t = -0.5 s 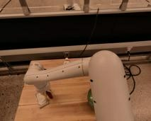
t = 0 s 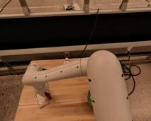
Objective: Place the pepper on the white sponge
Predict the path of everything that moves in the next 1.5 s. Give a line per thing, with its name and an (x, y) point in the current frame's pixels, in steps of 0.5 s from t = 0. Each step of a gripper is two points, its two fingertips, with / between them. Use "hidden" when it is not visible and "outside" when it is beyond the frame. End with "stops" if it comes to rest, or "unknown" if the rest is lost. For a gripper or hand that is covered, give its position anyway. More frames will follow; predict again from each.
dark red pepper: (48, 95) (47, 96) (47, 96) (51, 96)
robot's right gripper: (49, 95)/(44, 98) (52, 92)/(38, 101) (53, 92)/(37, 102) (53, 91)/(37, 102)

